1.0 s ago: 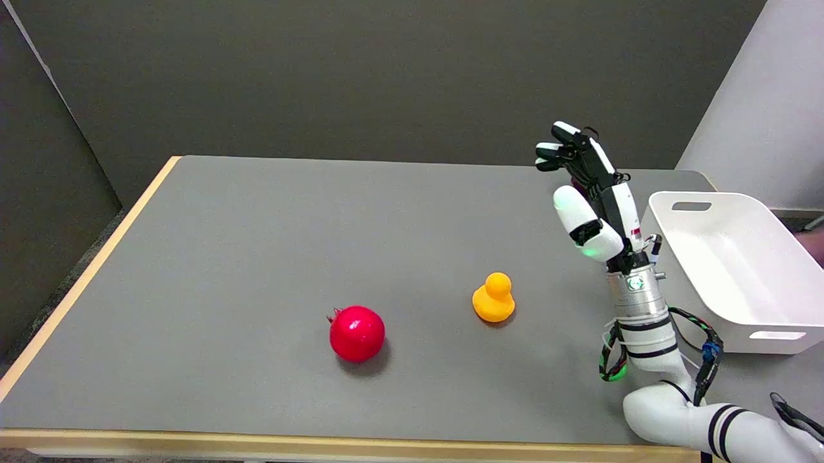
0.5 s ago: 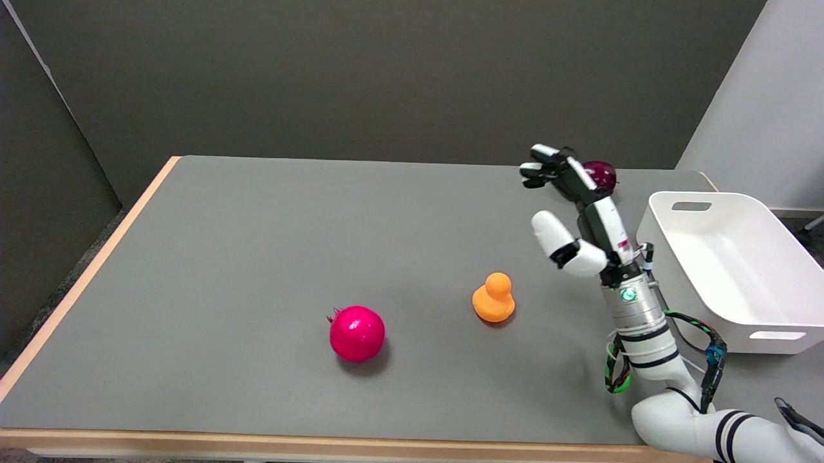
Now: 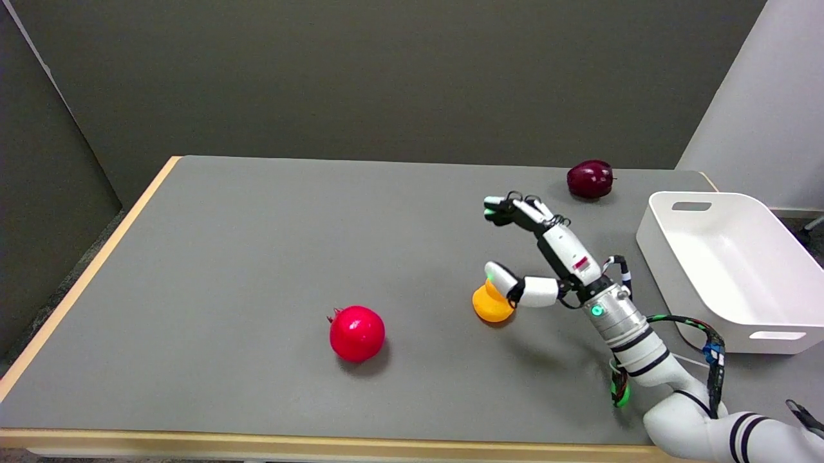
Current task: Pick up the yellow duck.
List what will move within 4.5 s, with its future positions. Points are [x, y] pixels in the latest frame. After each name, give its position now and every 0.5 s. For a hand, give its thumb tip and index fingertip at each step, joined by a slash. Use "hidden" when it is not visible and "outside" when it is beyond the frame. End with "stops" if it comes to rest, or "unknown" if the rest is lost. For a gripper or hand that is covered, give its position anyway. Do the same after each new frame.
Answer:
yellow rubber duck: [493, 298] [493, 298] [493, 298] [493, 298] [493, 298] [493, 298] [493, 298] [489, 302] [494, 283] [524, 219]
white five-fingered robot hand: [489, 266]/[485, 207] [501, 293]/[501, 237] [506, 306]/[505, 246] [502, 306]/[501, 250] [498, 310]/[497, 252] [488, 316]/[484, 261] [484, 323]/[480, 265] [478, 331]/[484, 279] [481, 311]/[489, 260] [507, 250]/[521, 194]

